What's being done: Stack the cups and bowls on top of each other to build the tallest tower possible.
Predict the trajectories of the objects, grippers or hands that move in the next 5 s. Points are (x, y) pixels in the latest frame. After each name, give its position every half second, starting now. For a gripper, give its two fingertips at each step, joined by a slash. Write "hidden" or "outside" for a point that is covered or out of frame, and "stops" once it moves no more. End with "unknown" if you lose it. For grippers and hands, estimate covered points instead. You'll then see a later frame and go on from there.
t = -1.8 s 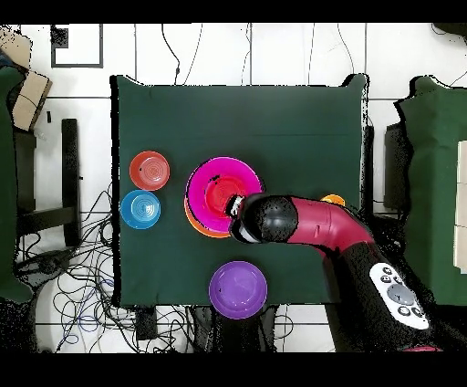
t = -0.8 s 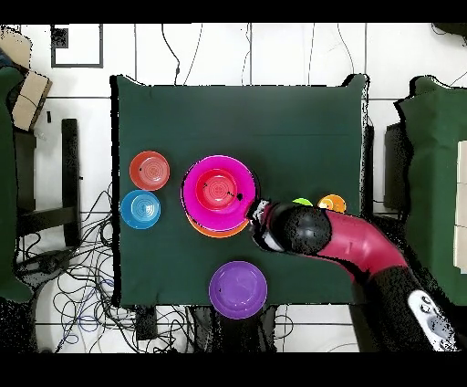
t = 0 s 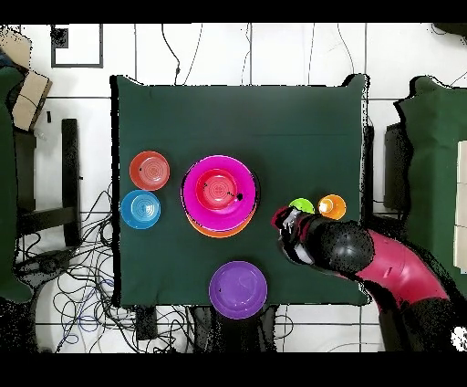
gripper: (284, 216)/(296, 226) (271, 214)/(283, 222) (259, 224)/(271, 230) (252, 248)/(263, 253) (251, 258)/(263, 263) (244, 271)/(256, 275) (247, 280)/(259, 283) (261, 279)/(273, 283) (262, 280)/(274, 285) (251, 286)/(263, 289) (246, 292)/(258, 294)

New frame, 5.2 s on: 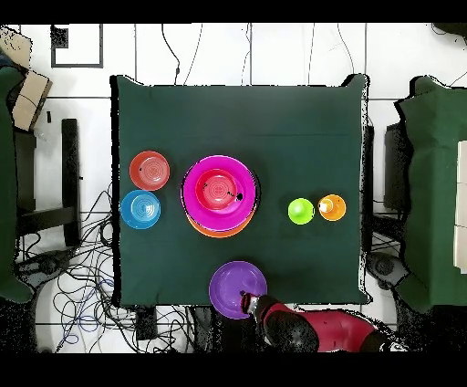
purple bowl: (239, 290) (239, 290) (239, 290) (239, 290) (243, 290) (249, 289) (253, 290) (259, 282) (264, 272) (265, 270) (266, 268)
gripper: (246, 293)/(258, 296) (251, 291)/(263, 294) (256, 287)/(268, 290) (251, 281)/(263, 284) (251, 281)/(262, 283) (260, 280)/(271, 283) (263, 276)/(275, 279) (256, 269)/(268, 270) (254, 255)/(266, 256) (254, 255)/(266, 256) (263, 247)/(275, 250)

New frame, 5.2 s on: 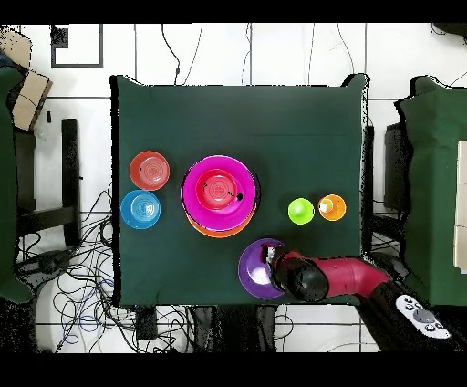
gripper: (267, 246)/(279, 248) (274, 235)/(286, 238) (273, 223)/(285, 226) (281, 222)/(294, 225) (290, 232)/(303, 231) (274, 242)/(287, 238) (270, 255)/(282, 249) (277, 262)/(289, 257) (283, 265)/(295, 261) (281, 267)/(293, 263) (285, 260)/(298, 256)

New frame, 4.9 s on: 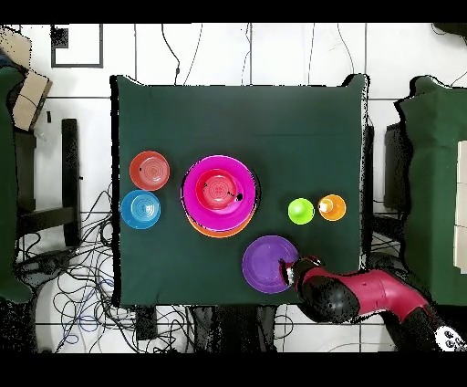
purple bowl: (271, 264) (271, 264) (271, 264) (279, 262) (281, 261) (281, 262) (278, 263) stops
gripper: (284, 261)/(296, 257) (289, 260)/(301, 257) (289, 258)/(302, 256) (288, 247)/(300, 245) (288, 245)/(300, 243) (287, 245)/(299, 243) (288, 245)/(298, 243) (291, 247)/(295, 246) (287, 247)/(300, 246) (293, 254)/(307, 254) (294, 257)/(308, 257)

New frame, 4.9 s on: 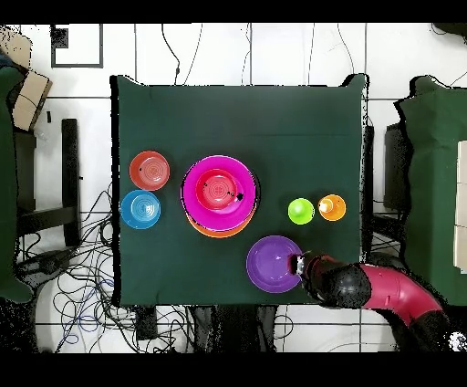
purple bowl: (275, 264) (275, 264) (275, 264) (276, 264) (277, 264) (277, 264) (279, 265) (280, 265) (281, 265) (285, 265) (294, 264)
gripper: (294, 257)/(308, 257) (286, 258)/(299, 258) (275, 264)/(287, 264) (286, 265)/(299, 266) (294, 261)/(306, 262) (288, 263)/(300, 264) (282, 267)/(294, 267) (295, 264)/(307, 265) stops

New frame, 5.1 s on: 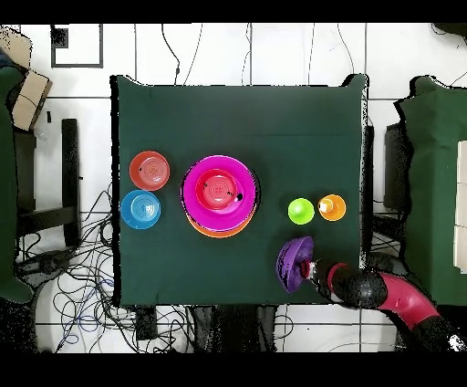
purple bowl: (295, 264) (292, 265) (287, 265) (280, 266) (280, 266) (280, 266) (280, 266) (279, 266) (274, 262) (264, 256) (263, 259)
gripper: (298, 263)/(309, 264) (298, 261)/(309, 262) (302, 256)/(313, 257) (319, 258)/(332, 259) (322, 256)/(335, 256) (315, 248)/(328, 249) (303, 244)/(316, 243) (296, 250)/(309, 250) (294, 248)/(300, 248) (292, 250)/(292, 250) (291, 254)/(291, 254)

